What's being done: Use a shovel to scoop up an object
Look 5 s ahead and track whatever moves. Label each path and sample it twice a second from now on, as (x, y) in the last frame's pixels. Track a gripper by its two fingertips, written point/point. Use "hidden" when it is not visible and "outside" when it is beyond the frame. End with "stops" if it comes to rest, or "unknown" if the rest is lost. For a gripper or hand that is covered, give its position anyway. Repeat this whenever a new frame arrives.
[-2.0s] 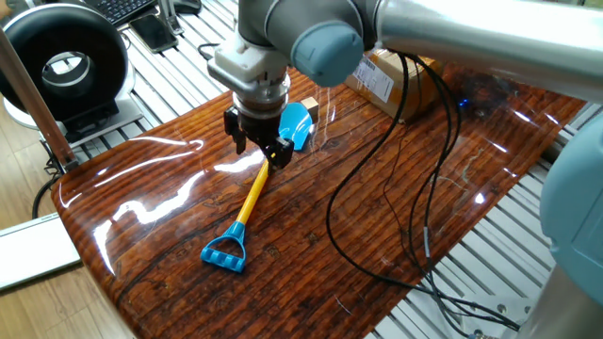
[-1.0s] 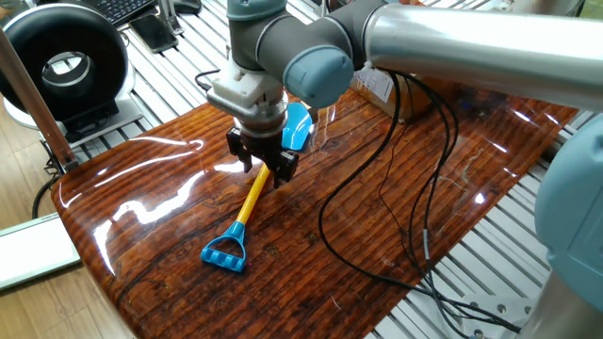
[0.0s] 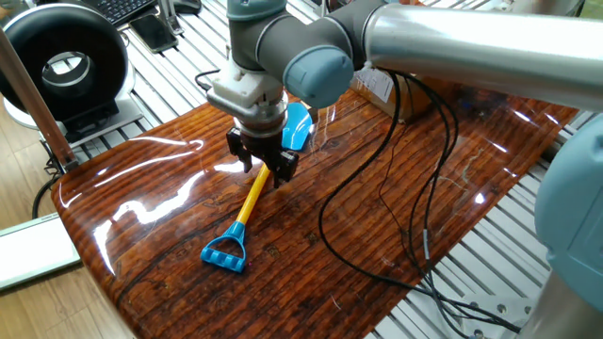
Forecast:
blue and yellow toy shovel: (258, 186) (258, 186) (258, 186) (259, 161) (245, 158) (236, 154) stops
small wooden cube: (309, 107) (309, 107) (309, 107) (326, 107) stops
gripper: (266, 171)/(265, 171) (269, 165)/(269, 165) (269, 163)/(268, 162) (262, 161)/(261, 160) (249, 161)/(249, 160) (240, 157)/(240, 156) (237, 156)/(237, 156) (224, 158)/(224, 158) (215, 160)/(215, 160) (216, 160)/(216, 159) (224, 158)/(224, 158)

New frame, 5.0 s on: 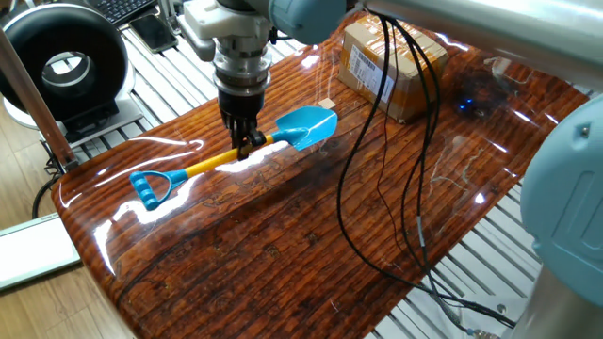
blue and yellow toy shovel: (237, 153) (234, 154) (229, 155) (227, 155) (227, 155) (238, 148) (240, 146) (241, 145) (244, 143) (248, 140) (259, 135)
small wooden cube: (326, 107) (326, 107) (326, 107) (326, 107) (326, 107) (328, 107) (328, 106) (329, 106) (331, 104) (334, 101) (340, 95)
gripper: (224, 158)/(224, 158) (224, 158)/(223, 158) (228, 157)/(228, 157) (235, 156)/(235, 156) (235, 153)/(235, 153) (242, 149)/(242, 148) (249, 145)/(249, 145) (251, 144)/(250, 143) (248, 145)/(248, 144) (253, 142)/(253, 142) (263, 138)/(263, 137)

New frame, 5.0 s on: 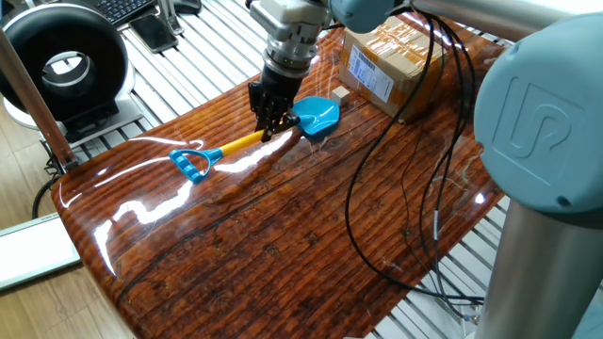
gripper: (262, 138)/(262, 138) (264, 136)/(264, 136) (265, 135)/(265, 135) (261, 134)/(260, 134) (261, 135)/(261, 135) (259, 137)/(259, 136) (263, 132)/(263, 132) (269, 128)/(269, 128) (270, 128)/(269, 128) (271, 128)/(271, 128) (279, 127)/(278, 127)

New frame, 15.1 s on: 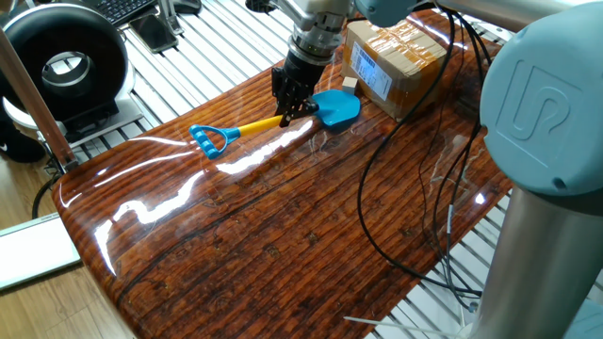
gripper: (286, 122)/(286, 121) (285, 121)/(285, 121) (297, 129)/(277, 102) (299, 129)/(279, 102) (306, 127)/(286, 101) (315, 124)/(296, 99) (315, 121)/(299, 98) (316, 122)/(300, 98) (319, 123)/(304, 99) (317, 114)/(303, 90) (313, 109)/(298, 84)

